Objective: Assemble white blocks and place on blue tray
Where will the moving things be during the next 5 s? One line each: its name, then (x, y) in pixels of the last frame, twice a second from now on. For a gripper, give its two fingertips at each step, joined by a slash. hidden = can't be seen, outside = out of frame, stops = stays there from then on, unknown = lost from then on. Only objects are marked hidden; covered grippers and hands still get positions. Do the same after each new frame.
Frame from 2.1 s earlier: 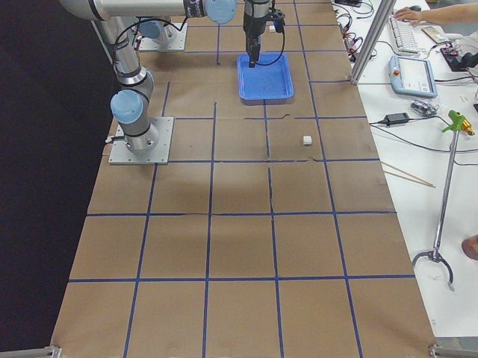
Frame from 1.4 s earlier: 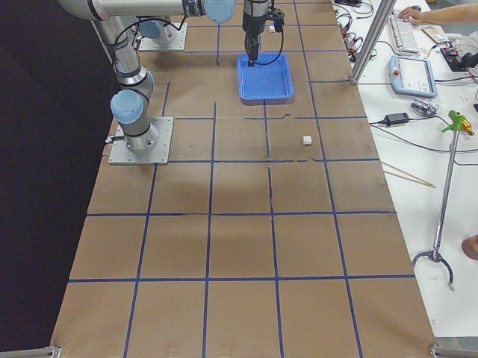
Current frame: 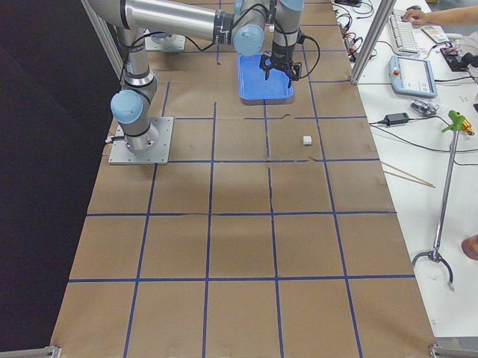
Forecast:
white block: (272, 29) (272, 29) (272, 29) (272, 29) (272, 29) (272, 29) (272, 28) (272, 28) (270, 37) (265, 47) (260, 57)
robot's left gripper: outside/(257, 1) (269, 1)/(268, 10) (276, 12)/(276, 21) (276, 21)/(276, 29) (273, 24)/(272, 32) (272, 25)/(272, 32) (272, 25)/(272, 31) (272, 25)/(272, 28) (271, 29)/(270, 32) (266, 47)/(262, 50) (260, 57)/(256, 59)
robot's right gripper: (268, 80)/(289, 87) (287, 100)/(310, 101) (307, 117)/(329, 115) (307, 129)/(328, 128) (301, 134)/(321, 134) (296, 140)/(315, 139) (295, 140)/(313, 140) (297, 140)/(311, 140) (300, 140)/(310, 140) (306, 138)/(313, 138) (309, 127)/(317, 127)

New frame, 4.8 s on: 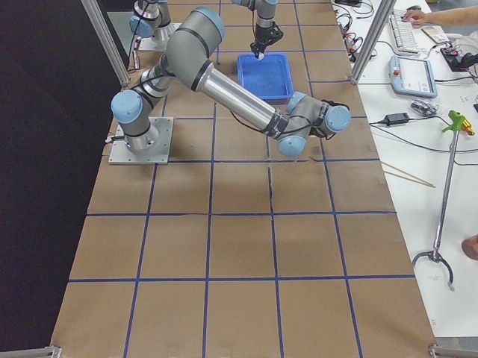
white block: hidden hidden hidden (290, 103) (289, 103) (289, 102) (286, 101) hidden hidden hidden (271, 76)
robot's left gripper: (261, 55)/(257, 57) (261, 59)/(255, 60) (263, 64)/(257, 64) (263, 68)/(256, 68) (262, 72)/(256, 71) (265, 71)/(252, 71) (266, 71)/(251, 70) (267, 62)/(252, 62) (265, 50)/(248, 50) (262, 38)/(246, 38) (262, 18)/(246, 21)
robot's right gripper: (309, 132)/(317, 132) (304, 114)/(312, 114) (289, 101)/(298, 101) (286, 101)/(294, 101) (285, 100)/(293, 100) (284, 100)/(292, 100) (281, 98)/(289, 98) (277, 97)/(284, 97) (271, 93)/(278, 93) (269, 81)/(276, 82) (269, 72)/(276, 72)

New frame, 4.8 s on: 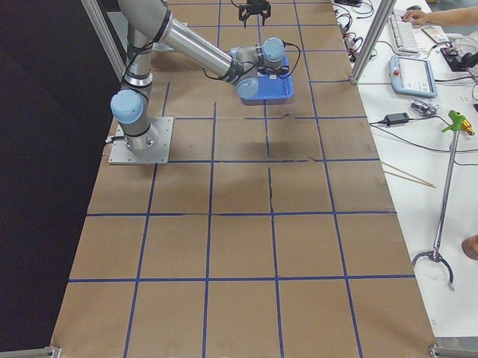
white block: (273, 76) (269, 77) (266, 78) (263, 78) (262, 78) stops
robot's left gripper: (262, 25)/(246, 27) (260, 8)/(246, 14) outside/(246, 6) outside outside outside outside outside stops
robot's right gripper: (269, 74)/(276, 75) (267, 71)/(274, 72) (264, 76)/(271, 77) (259, 77)/(265, 78) stops

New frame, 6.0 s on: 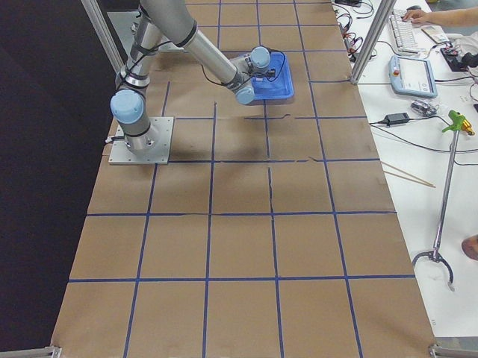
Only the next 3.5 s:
robot's right gripper: (253, 76)/(268, 77) (257, 73)/(273, 74) (260, 70)/(277, 73) (257, 71)/(275, 80) (262, 67)/(274, 82) (261, 57)/(263, 72) (259, 48)/(257, 63) (262, 50)/(259, 65)

